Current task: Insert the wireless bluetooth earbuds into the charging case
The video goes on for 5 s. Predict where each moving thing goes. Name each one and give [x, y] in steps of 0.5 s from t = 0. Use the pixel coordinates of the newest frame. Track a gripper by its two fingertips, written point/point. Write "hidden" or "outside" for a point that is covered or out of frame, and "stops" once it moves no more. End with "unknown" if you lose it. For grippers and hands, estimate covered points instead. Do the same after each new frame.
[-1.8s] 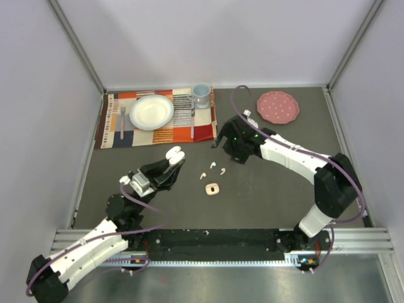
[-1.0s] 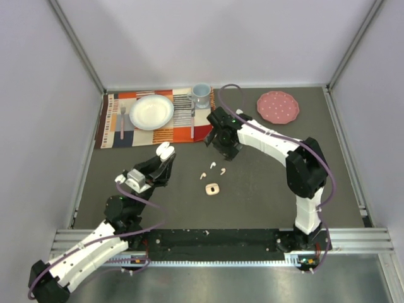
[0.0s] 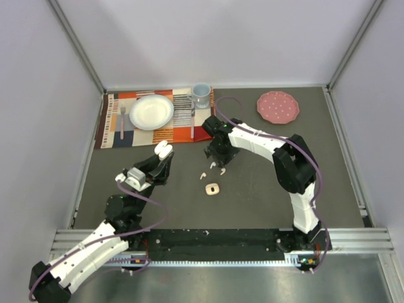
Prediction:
white charging case: [163, 150] [163, 149] [163, 149] [163, 149] [163, 149] [164, 149] [166, 150] [177, 151] [190, 151] stops
white earbud: [213, 165] [213, 165] [213, 165] [214, 166] [215, 168] [217, 165] hidden [224, 145] [223, 142] [212, 147] [201, 152]
robot's left gripper: [167, 148]/[172, 151] [167, 148]/[173, 151] [167, 148]/[172, 151] [166, 148]/[172, 151] [166, 148]/[171, 151] [166, 148]/[172, 151] [169, 148]/[174, 151] [179, 150]/[184, 154] [195, 152]/[199, 157] stops
robot's right gripper: [210, 158]/[218, 166] [212, 162]/[218, 168] [213, 163]/[219, 169] [215, 165]/[219, 168] [217, 167]/[219, 168] [218, 164]/[220, 165] [223, 153]/[225, 153] [226, 139]/[228, 139] [222, 142]/[224, 141] [207, 152]/[208, 150] [198, 153]/[200, 151]

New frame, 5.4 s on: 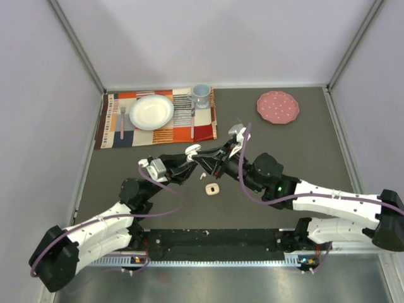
robot's right gripper: [194, 155]/[195, 153] [192, 151]/[194, 149] [191, 150]/[193, 148] [191, 150]/[193, 149] [188, 151]/[190, 150] [187, 152]/[189, 150] [187, 152]/[189, 150] [187, 152]/[189, 151] [187, 153]/[190, 151] [181, 158]/[191, 150] [182, 155]/[193, 144]

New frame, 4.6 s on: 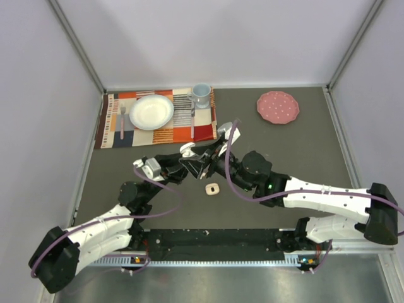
white charging case: [188, 150] [188, 150] [186, 150] [187, 151] [187, 150] [193, 153] [200, 157] [205, 161] [203, 158] [194, 150] [192, 148]
robot's left gripper: [193, 151]/[197, 155] [191, 150]/[195, 155] [190, 150]/[194, 155] [190, 151]/[194, 156] [190, 150]/[194, 154] [196, 154]/[200, 158] [204, 159]/[206, 164] [209, 162]/[211, 168] [208, 160]/[211, 165] [198, 151]/[202, 154] [193, 150]/[196, 151]
robot's right gripper: [181, 157]/[191, 148] [184, 153]/[196, 142] [206, 134]/[225, 128] [223, 135]/[243, 132] [230, 145]/[252, 141] [220, 143]/[238, 140] [212, 144]/[228, 142] [205, 148]/[221, 144] [202, 150]/[218, 146] [230, 130]/[251, 131] [234, 143]/[253, 146]

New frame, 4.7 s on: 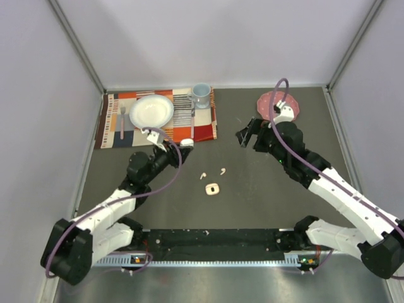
white charging case: [187, 143] [194, 152] [194, 157] [193, 159] [193, 160] [193, 161] [192, 162] stops
robot's left gripper: [189, 145]/[192, 147] [198, 155]/[201, 155] [197, 158]/[199, 157] [194, 161]/[197, 159] [195, 161]/[197, 160] [193, 161]/[197, 159] [188, 162]/[194, 159] [180, 160]/[188, 158] [169, 149]/[180, 148] [157, 140]/[173, 142] [150, 143]/[168, 144]
robot's right gripper: [237, 133]/[258, 136] [231, 150]/[250, 152] [228, 150]/[246, 153] [225, 152]/[242, 154] [224, 151]/[241, 153] [225, 152]/[242, 153] [226, 153]/[242, 154] [225, 154]/[242, 156] [223, 159]/[240, 159] [217, 168]/[232, 163] [214, 188]/[228, 184]

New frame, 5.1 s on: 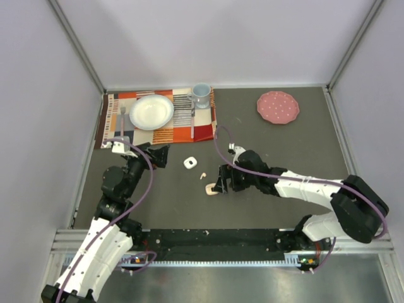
robot's right gripper: [214, 189]/[229, 185] [207, 190]/[221, 188] [204, 196]/[217, 192] [206, 193]/[218, 185] [211, 199]/[217, 183] [206, 199]/[210, 183] [206, 199]/[209, 184] [206, 194]/[210, 182] stops

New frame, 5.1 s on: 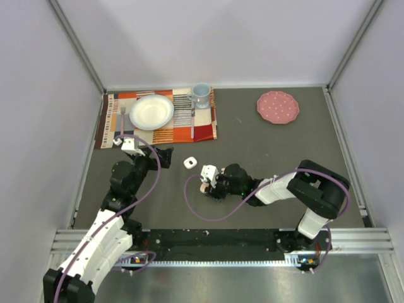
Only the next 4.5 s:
beige charging case: [206, 187] [208, 188] [209, 173] [217, 166] [218, 164] [219, 164] [219, 165] [218, 162] [210, 156] [198, 153]
robot's left gripper: [153, 147]/[171, 147] [152, 145]/[171, 146] [166, 144]/[182, 147] [193, 150]/[198, 160] [211, 158]/[212, 170] [216, 160]/[218, 167] [219, 163]/[220, 166] [218, 162]/[220, 165] [208, 153]/[211, 157] [196, 151]/[199, 155]
robot's right gripper: [205, 193]/[207, 183] [206, 193]/[208, 184] [208, 178]/[210, 168] [215, 171]/[219, 160] [215, 169]/[220, 158] [214, 169]/[218, 158] [215, 169]/[219, 159] [215, 169]/[221, 157] [215, 172]/[230, 152] [225, 150]/[242, 142]

